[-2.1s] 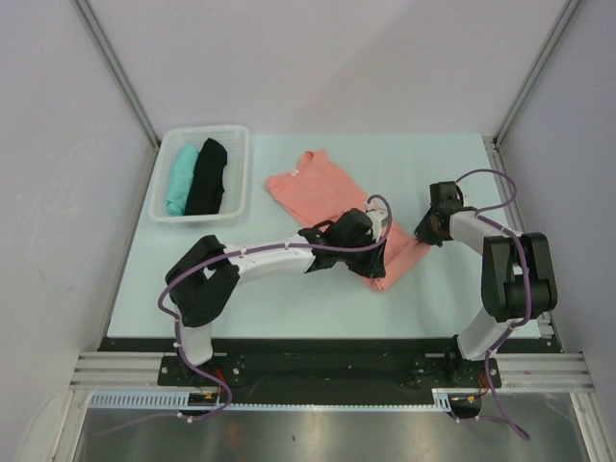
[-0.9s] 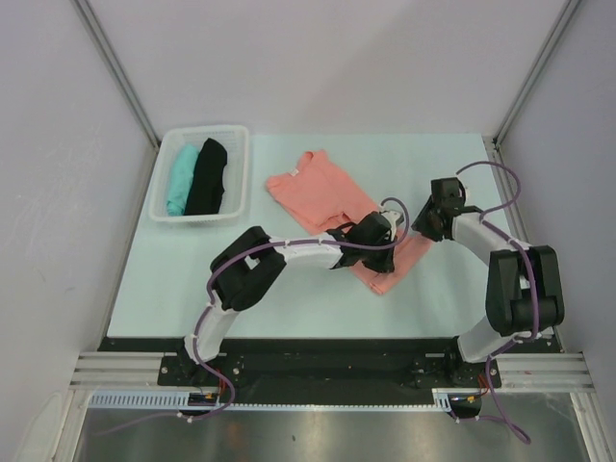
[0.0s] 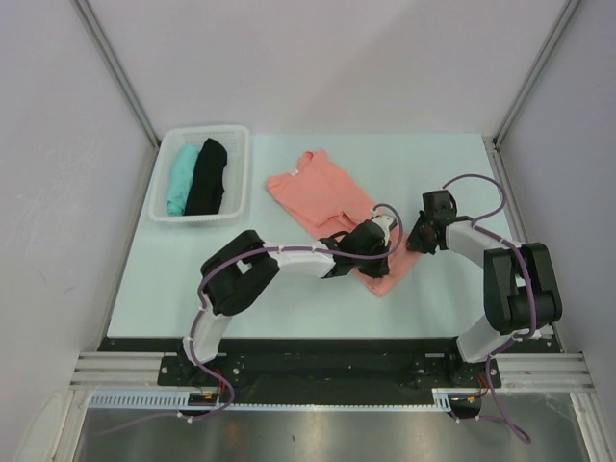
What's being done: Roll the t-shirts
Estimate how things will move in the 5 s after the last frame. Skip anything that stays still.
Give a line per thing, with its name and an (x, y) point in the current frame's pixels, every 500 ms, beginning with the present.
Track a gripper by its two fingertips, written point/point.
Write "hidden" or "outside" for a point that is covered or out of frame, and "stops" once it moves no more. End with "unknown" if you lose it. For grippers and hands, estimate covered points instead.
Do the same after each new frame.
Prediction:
salmon pink t-shirt: (346, 220) (346, 221) (346, 221) (346, 221) (346, 221) (347, 221) (349, 226) (350, 241) (348, 239) stops
robot's left gripper: (388, 272)/(388, 272) (386, 279)/(386, 279) (374, 281)/(379, 284) (376, 280)/(387, 290) (382, 280)/(395, 293) (382, 284)/(389, 292) (387, 296)/(387, 296) (386, 312)/(386, 312) (382, 308)/(382, 308) (377, 304)/(377, 304) (370, 301)/(372, 302)
robot's right gripper: (409, 246)/(410, 246) (408, 245)/(408, 245) (406, 244)/(406, 244) (406, 243)/(406, 243) (405, 243)/(406, 243) (405, 242)/(406, 243) (416, 233)/(424, 238) (427, 268)/(435, 274) (418, 278)/(426, 285) (412, 270)/(420, 276) (407, 267)/(415, 273)

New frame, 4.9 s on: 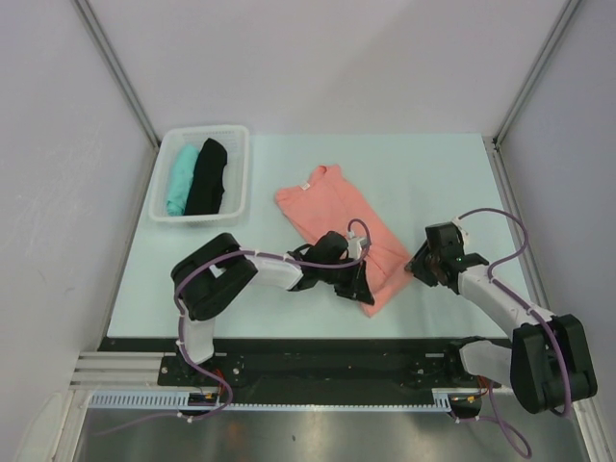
robot's left gripper: (372, 302)/(373, 302) (360, 291)/(369, 294) (382, 265)/(388, 269) (389, 283)/(392, 285) (384, 280)/(385, 281) (383, 280)/(384, 280) (384, 280)/(385, 280) (376, 275)/(386, 281) (374, 286)/(389, 302) (365, 290)/(378, 307) (374, 299)/(374, 300)
robot's right gripper: (408, 267)/(415, 273) (406, 265)/(413, 270) (405, 264)/(413, 270) (405, 264)/(413, 270) (411, 255)/(422, 262) (404, 257)/(421, 268) (406, 260)/(420, 270) (408, 261)/(415, 267) (408, 262)/(415, 267) (408, 261)/(415, 268) (408, 259)/(421, 270)

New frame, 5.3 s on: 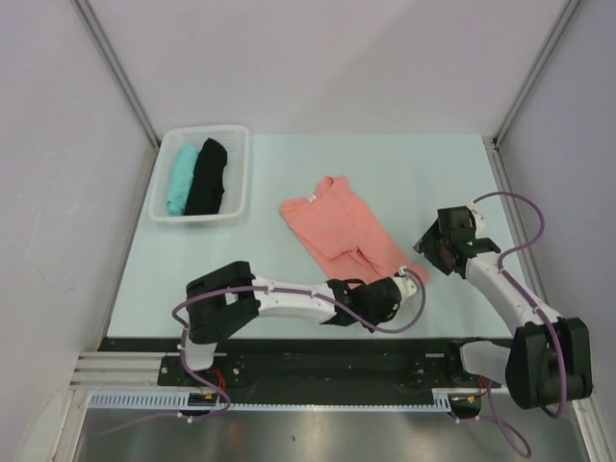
salmon pink t-shirt: (351, 246) (348, 246) (345, 244) (345, 244) (345, 244) (345, 244) (346, 246) (347, 247) (363, 262) stops
robot's left gripper: (377, 314)/(378, 316) (374, 312)/(375, 312) (373, 312)/(374, 312) (372, 312)/(373, 312) (368, 311)/(376, 314) (356, 294)/(369, 300) (354, 283)/(360, 286) (362, 289)/(367, 292) (358, 297)/(363, 300) (389, 313)/(399, 324) (405, 333)/(415, 346)
robot's right gripper: (417, 249)/(433, 262) (412, 271)/(425, 280) (390, 288)/(401, 295) (391, 287)/(398, 292) (391, 288)/(393, 289) (389, 286)/(391, 287) (380, 273)/(382, 275) (378, 270)/(380, 271) (388, 266)/(391, 268) (433, 265)/(438, 270) (445, 268)/(450, 274)

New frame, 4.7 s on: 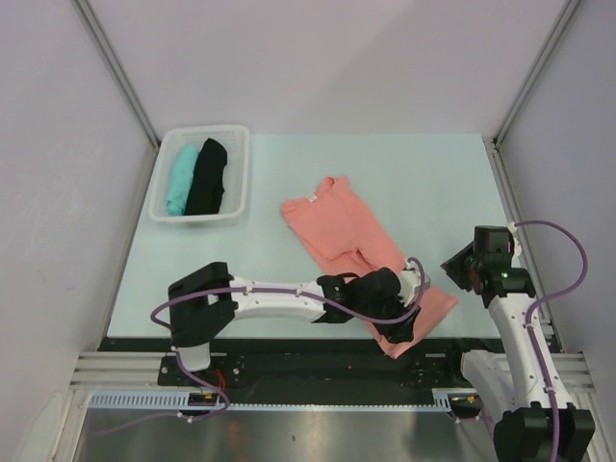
robot's left gripper: (402, 325)/(412, 338) (407, 332)/(415, 344) (406, 334)/(414, 345) (408, 336)/(414, 345) (409, 340)/(409, 340) (399, 327)/(399, 327) (397, 324)/(397, 324) (395, 324)/(395, 324) (388, 316)/(392, 319) (391, 321)/(404, 339) (387, 325)/(399, 343)
robot's right gripper: (443, 266)/(447, 271) (445, 269)/(450, 275) (445, 270)/(450, 276) (446, 270)/(451, 276) (446, 271)/(451, 277) (437, 272)/(442, 278) (431, 282)/(436, 286) (428, 303)/(431, 306) (422, 299)/(426, 303) stops

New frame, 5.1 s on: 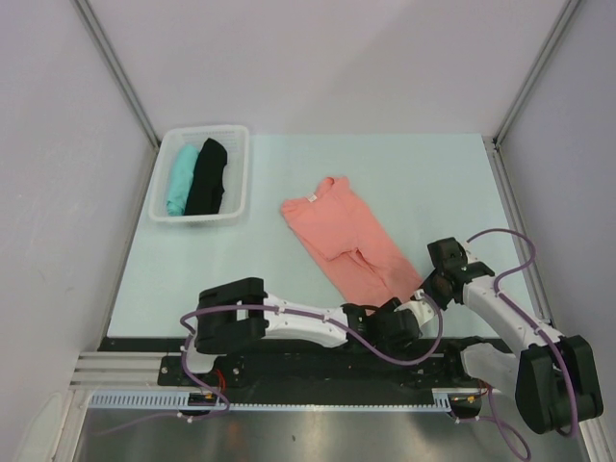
robot's left gripper: (386, 324)/(398, 342) (390, 330)/(390, 330) (381, 320)/(381, 320) (381, 324)/(381, 324) (379, 325)/(380, 325) (368, 309)/(381, 314) (388, 298)/(396, 303) (383, 307)/(383, 307) stops
robot's right gripper: (420, 298)/(424, 301) (417, 285)/(427, 293) (428, 273)/(436, 280) (427, 287)/(433, 293) (417, 289)/(422, 293) (409, 284)/(414, 288) (405, 284)/(411, 288) (405, 280)/(414, 286) (412, 284)/(427, 296) (410, 288)/(417, 294) (417, 289)/(417, 289)

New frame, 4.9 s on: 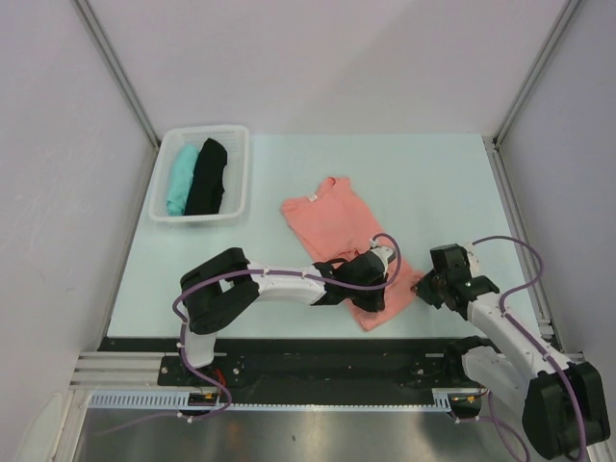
robot's left gripper: (382, 306)/(383, 306) (381, 307)/(385, 309) (377, 310)/(390, 323) (383, 317)/(394, 333) (383, 321)/(383, 321) (381, 319)/(381, 319) (375, 312)/(375, 312) (370, 308)/(370, 308) (368, 306)/(368, 306) (359, 299)/(367, 300) (359, 278)/(368, 283)
robot's right gripper: (416, 290)/(416, 290) (420, 296)/(420, 296) (421, 291)/(421, 291) (422, 291)/(422, 291) (422, 291)/(422, 291) (411, 277)/(431, 298) (408, 276)/(419, 285) (398, 290)/(401, 292) (391, 290)/(395, 292) (391, 284)/(394, 286) (387, 278)/(389, 280)

